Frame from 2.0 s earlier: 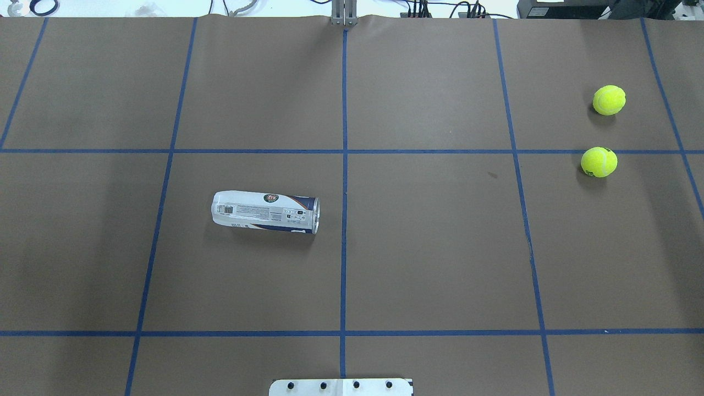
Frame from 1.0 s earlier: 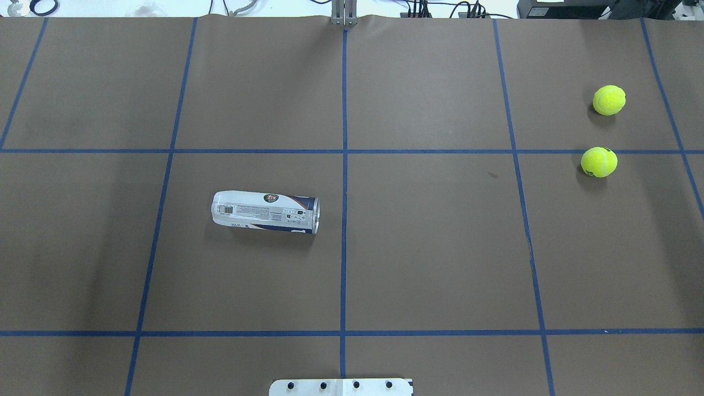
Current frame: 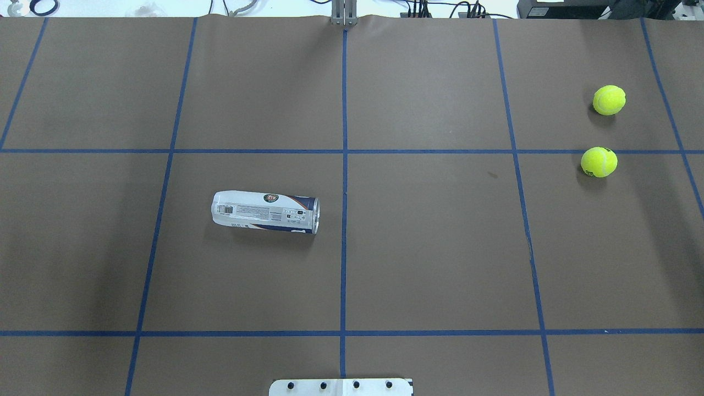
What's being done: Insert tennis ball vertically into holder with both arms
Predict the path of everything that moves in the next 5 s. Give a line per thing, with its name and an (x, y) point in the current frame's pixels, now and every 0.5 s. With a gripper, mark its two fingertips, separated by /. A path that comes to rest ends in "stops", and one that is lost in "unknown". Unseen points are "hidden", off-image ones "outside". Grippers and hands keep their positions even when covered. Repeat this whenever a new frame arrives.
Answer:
robot's left gripper: outside outside outside outside outside (4, 36)/(30, 66) (113, 32)/(130, 67) (197, 61)/(206, 99) (257, 108)/(261, 147) (285, 140)/(283, 181) (297, 152)/(295, 192)

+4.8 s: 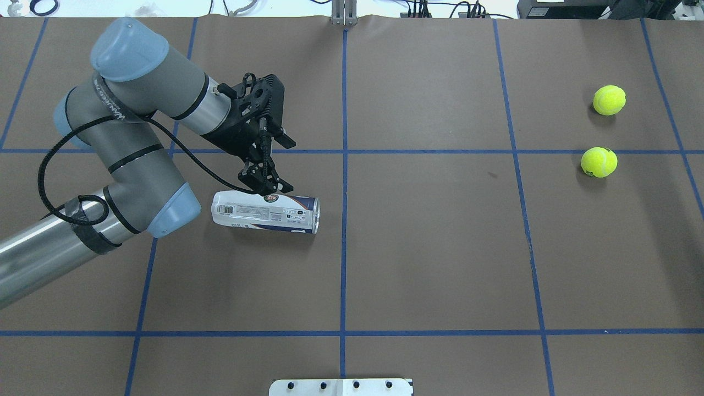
white tennis ball can: (265, 212) (265, 212) (265, 212) (265, 212) (265, 212) (265, 213) (265, 214) (265, 214) (265, 211) (280, 204) (302, 197)
robot's left gripper: (291, 148)/(289, 189) (306, 165)/(304, 205) (311, 180)/(309, 221) (314, 189)/(311, 230) (315, 194)/(312, 235) (317, 200)/(313, 240) (315, 205)/(311, 243) (313, 206)/(310, 244) (314, 203)/(311, 238) (323, 198)/(320, 231) (353, 176)/(355, 215)

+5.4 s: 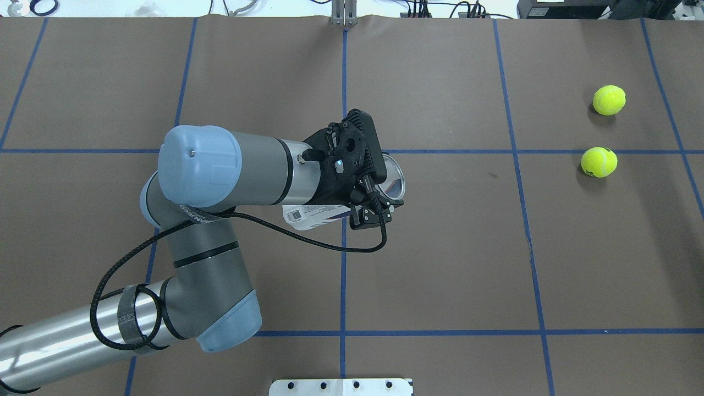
white tennis ball can: (342, 196) (372, 171) (380, 147) (360, 153) (352, 167) (354, 179) (352, 182) (352, 186) stops
robot's left gripper: (386, 159)/(397, 201) (405, 124)/(425, 166) (386, 98)/(409, 134) (363, 109)/(384, 140) (357, 125)/(376, 155) (359, 140)/(378, 171) (357, 143)/(375, 174) (357, 148)/(375, 179) stops
robot's right gripper: outside outside outside outside outside outside outside outside outside (670, 121)/outside (602, 137)/(644, 140)

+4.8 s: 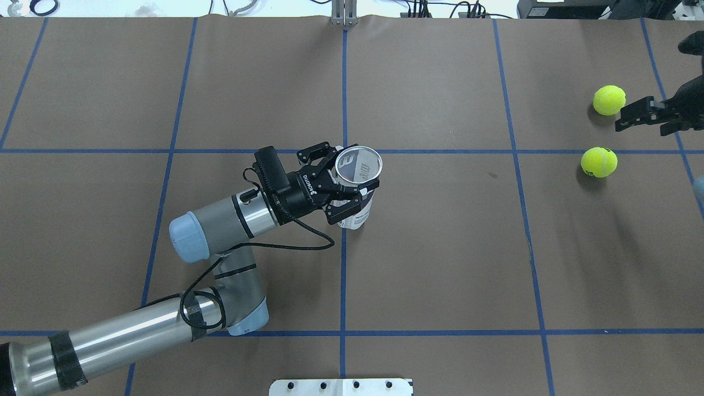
yellow tennis ball: (598, 162) (598, 162) (598, 162) (598, 162) (572, 147) (530, 123) (471, 111) (387, 127) (362, 151) (361, 163) (359, 167)
robot's right gripper: (622, 128)/(665, 132) (590, 147)/(630, 149) (587, 157)/(625, 157) (583, 162)/(619, 162) (576, 157)/(604, 157) (542, 126)/(572, 130) (451, 102)/(484, 114) (364, 120)/(401, 136) (340, 143)/(377, 157) (335, 141)/(387, 160) (335, 142)/(387, 161)

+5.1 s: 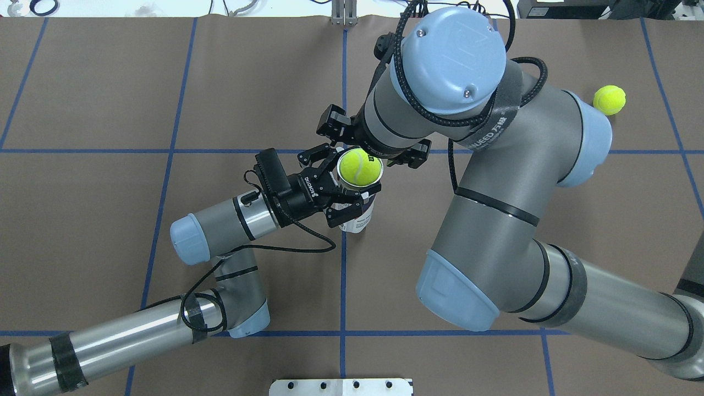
yellow tennis ball: (359, 167) (355, 207) (353, 215) stops
robot's right gripper: (335, 142)/(387, 161) (337, 142)/(389, 160) (360, 129)/(413, 145) (461, 94)/(516, 98) (559, 58)/(610, 53) (598, 58)/(642, 50) (615, 74)/(654, 66) (624, 87)/(662, 79) (613, 88)/(651, 82) (610, 94)/(646, 90) (599, 100)/(634, 97)

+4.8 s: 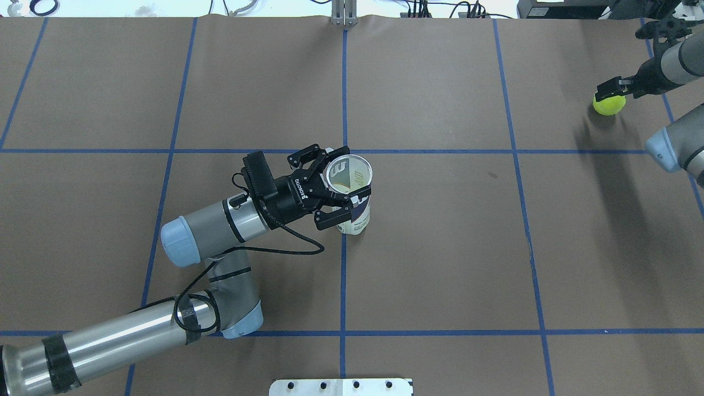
yellow tennis ball: (608, 100) (608, 100) (602, 83) (594, 64) (557, 62) (517, 63) (470, 75) (409, 110) (379, 131) (368, 144) (356, 156)
robot's right gripper: (603, 98)/(638, 94) (597, 103)/(631, 100) (596, 96)/(621, 95) (584, 66)/(611, 68) (577, 45)/(610, 50) (524, 43)/(559, 58) (440, 69)/(477, 88) (383, 103)/(421, 122) (351, 134)/(389, 152) (337, 144)/(375, 160) (335, 151)/(371, 166)

